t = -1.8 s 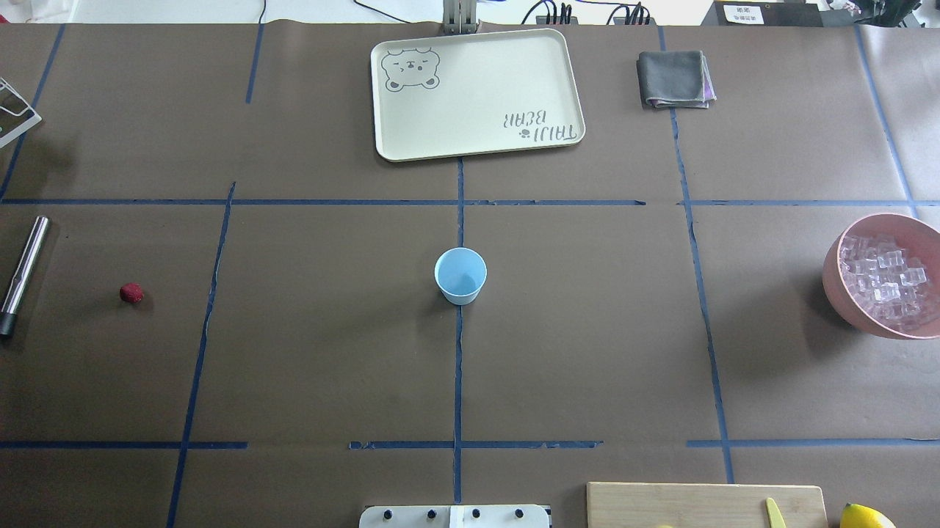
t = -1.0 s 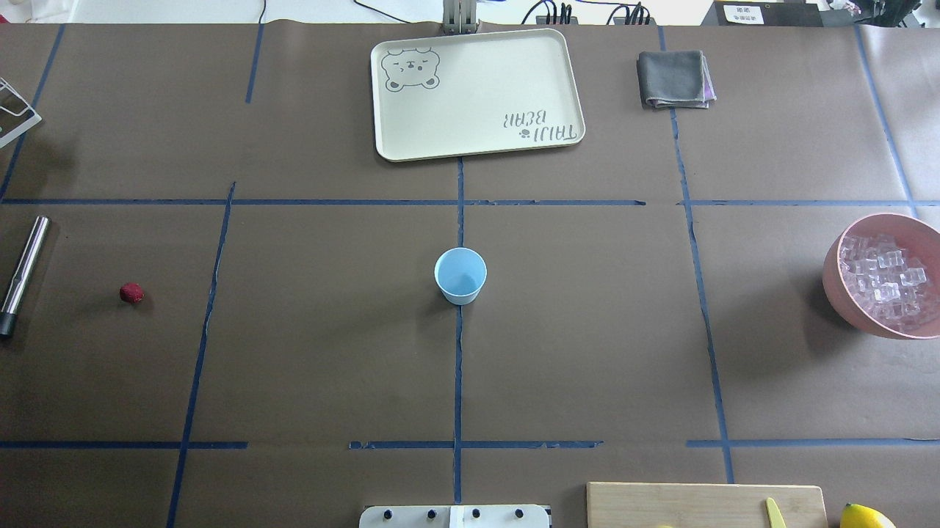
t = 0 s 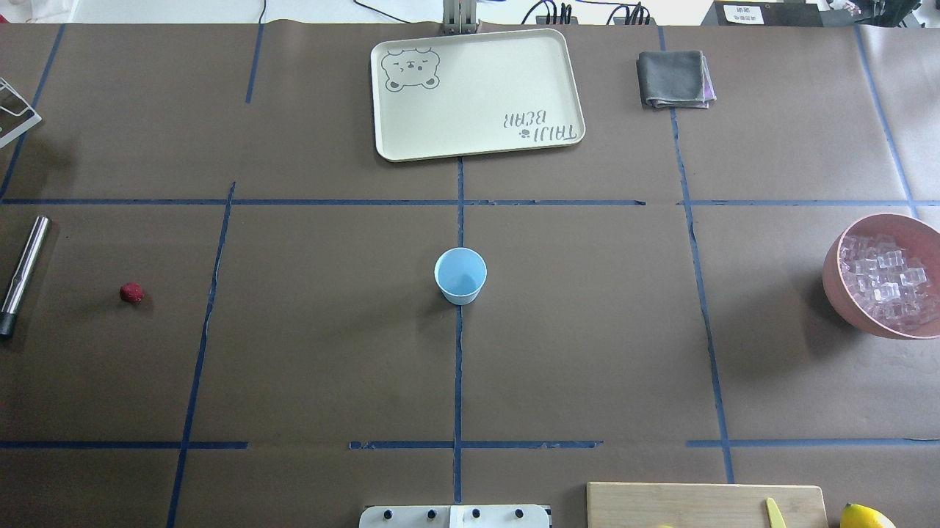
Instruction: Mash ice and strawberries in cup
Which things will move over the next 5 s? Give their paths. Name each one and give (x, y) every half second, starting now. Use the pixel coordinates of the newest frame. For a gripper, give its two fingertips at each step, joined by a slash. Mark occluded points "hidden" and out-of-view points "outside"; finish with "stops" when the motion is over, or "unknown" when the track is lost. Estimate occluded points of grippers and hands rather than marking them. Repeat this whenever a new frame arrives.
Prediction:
clear ice cube: (886, 292) (886, 292) (886, 292) (886, 292) (886, 292) (886, 292) (886, 292) (884, 293) (842, 262) (720, 259) (587, 259)
robot's right gripper: outside (885, 256)/outside (870, 266)/(929, 283) (875, 279)/(928, 296) (869, 287)/(921, 303) (869, 286)/(920, 301) (872, 289)/(914, 301) (877, 289)/(892, 293) (839, 259)/(853, 263) (691, 236)/(704, 243) (513, 250)/(525, 259)

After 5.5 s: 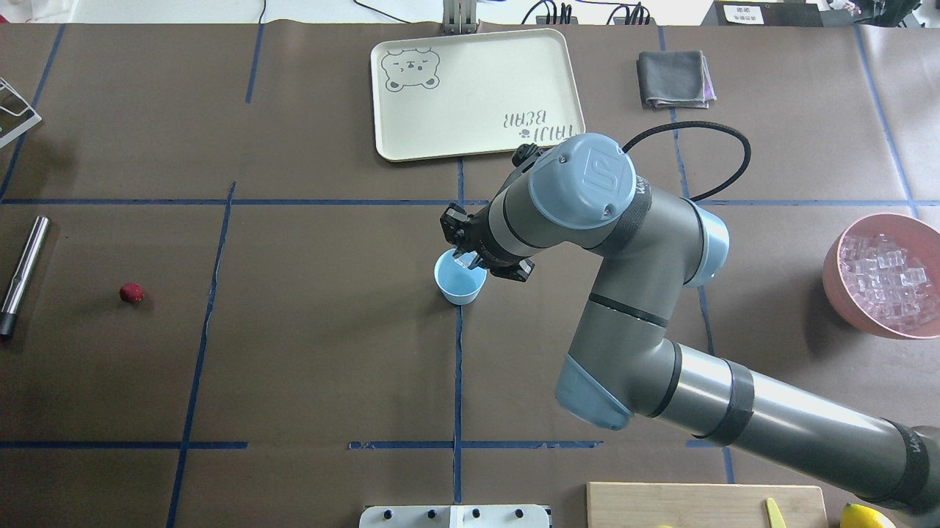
clear ice cube: (466, 260) (464, 274) (463, 283) stops
clear ice cube: (912, 276) (912, 276) (912, 276) hidden (912, 276) (912, 276) (912, 276) (912, 276) (912, 276) (911, 278) (874, 276)
robot's right gripper: (461, 253)/(472, 261) (455, 257)/(467, 266) (456, 246)/(502, 278) (612, 227)/(665, 252) (785, 222)/(842, 234) (879, 255)/(939, 256) (895, 268)/outside (890, 277)/outside (887, 281)/(939, 278) (900, 284)/(925, 283) (906, 283)/(920, 283)

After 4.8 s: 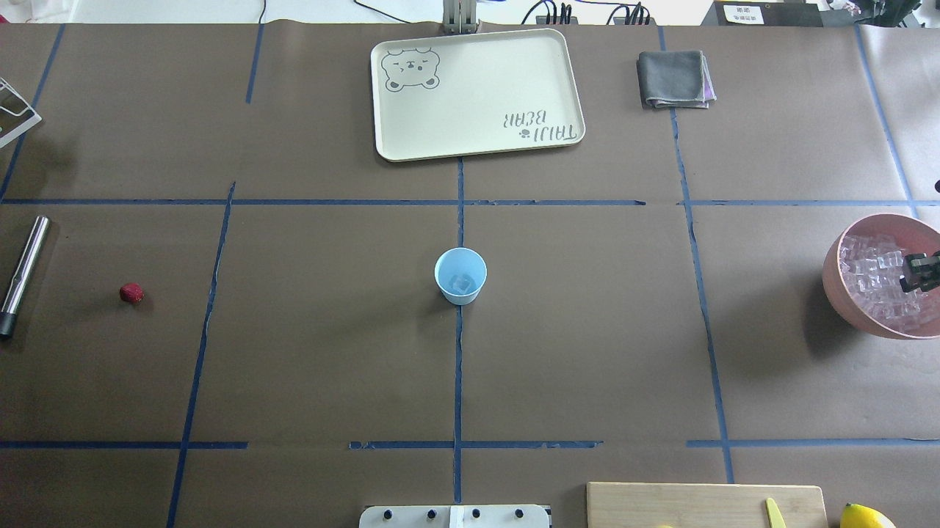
clear ice cube: (909, 280) (837, 271) (764, 263) (614, 267) (501, 271) (454, 274) stops
robot's right gripper: (907, 285)/(921, 285) (900, 282)/(914, 281) (786, 265)/(800, 267) (580, 265)/(594, 272) (456, 265)/(469, 273) (446, 267)/(459, 274) (439, 258)/(481, 283) (559, 244)/(612, 269) (765, 243)/(822, 249) (870, 261)/(928, 251) (879, 267)/(937, 257)

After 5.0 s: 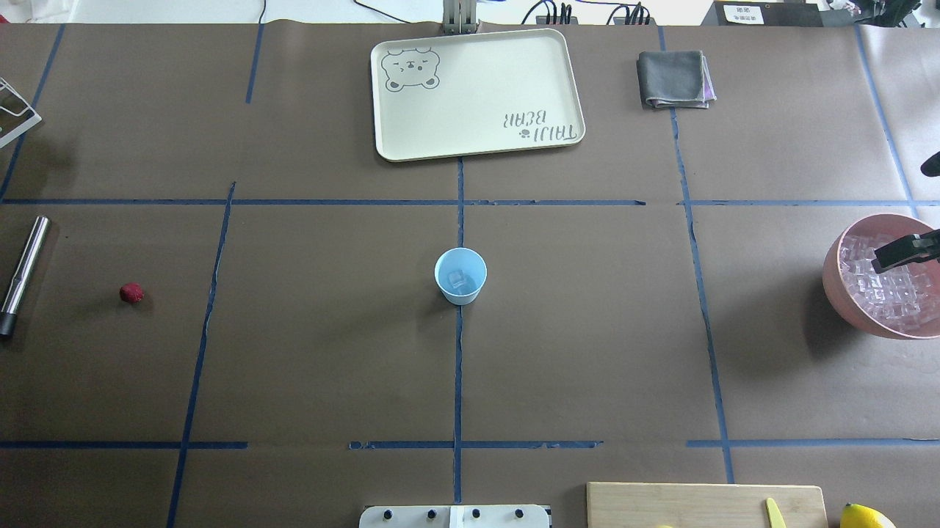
clear ice cube: (890, 260) (890, 260) (890, 260) (890, 260) (888, 262) (887, 254) (755, 258) (562, 268) (497, 273) (481, 276) (464, 278)
robot's right gripper: (879, 266)/(937, 257) (874, 266)/(931, 257) (870, 269)/(925, 259) (867, 270)/(917, 261) (877, 266)/(902, 262) (884, 251)/(897, 249) (786, 235)/(800, 237) (563, 262)/(576, 267) (447, 268)/(459, 275) (447, 270)/(459, 276) (456, 254)/(495, 276)

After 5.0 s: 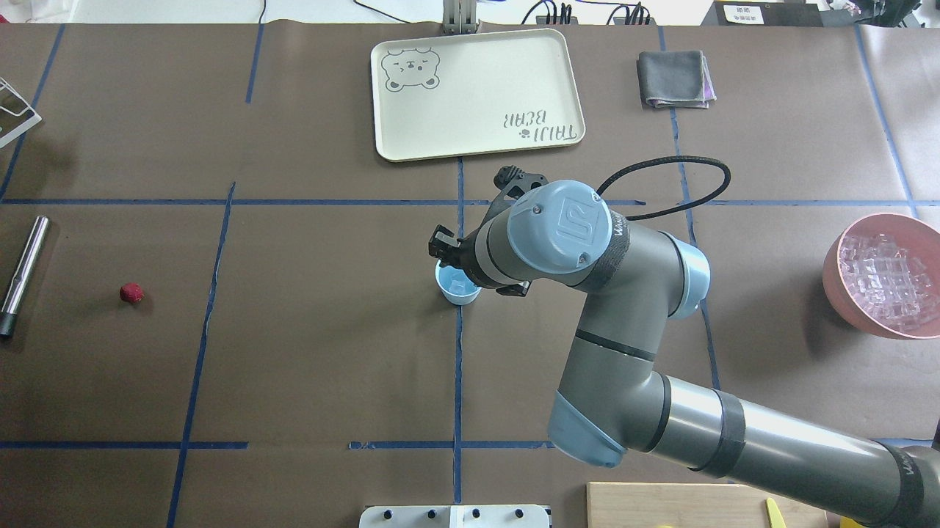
red strawberry: (132, 293) (132, 293) (132, 293) (132, 293) (132, 293) (132, 293) (132, 293) (193, 271) (305, 238) (440, 241) (460, 244)
robot's left gripper: outside outside/(1, 231) (49, 265)/(105, 270) (85, 278)/(140, 283) (100, 281)/(153, 286) (104, 287)/(156, 293) (115, 291)/(153, 295) (161, 279)/(179, 279) (302, 240)/(320, 234) (435, 245)/(452, 236) (454, 251)/(471, 242)
robot's right gripper: (462, 251)/(503, 275) (601, 207)/(657, 236) (735, 198)/(795, 216) (754, 203)/(814, 219) stops

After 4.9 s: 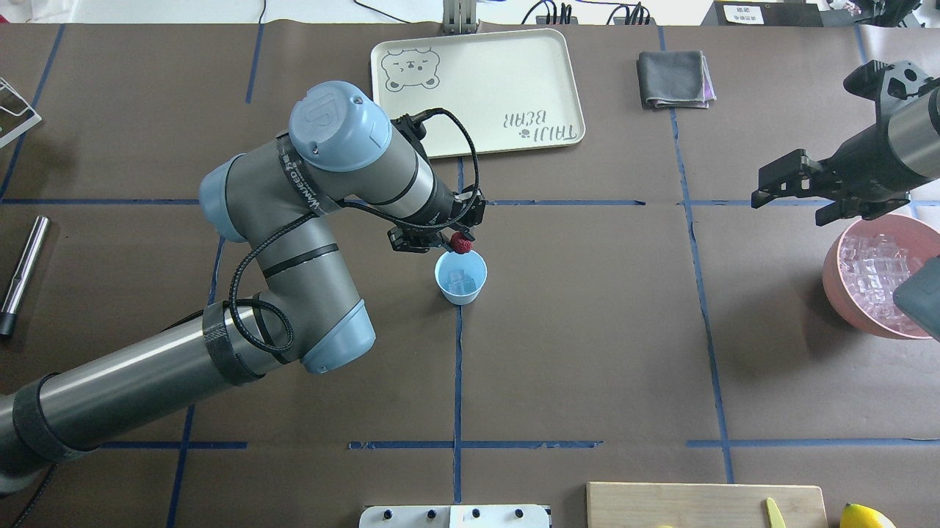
red strawberry: (461, 242) (457, 252) (455, 262) (464, 272) stops
robot's left gripper: (454, 248)/(472, 239) (446, 261)/(464, 252) (435, 268)/(474, 249) (369, 259)/(413, 238) (166, 235)/(211, 227) (27, 250)/(74, 251) (14, 261)/(60, 261) (14, 241)/(59, 240) (11, 243)/(55, 242) (13, 247)/(56, 246) (18, 250)/(55, 249)
robot's right gripper: (754, 202)/(814, 218) (754, 203)/(814, 219) (754, 203)/(814, 219) (767, 206)/(827, 221) (821, 207)/(881, 217) (839, 218)/(900, 227) (851, 229)/(913, 239) stops

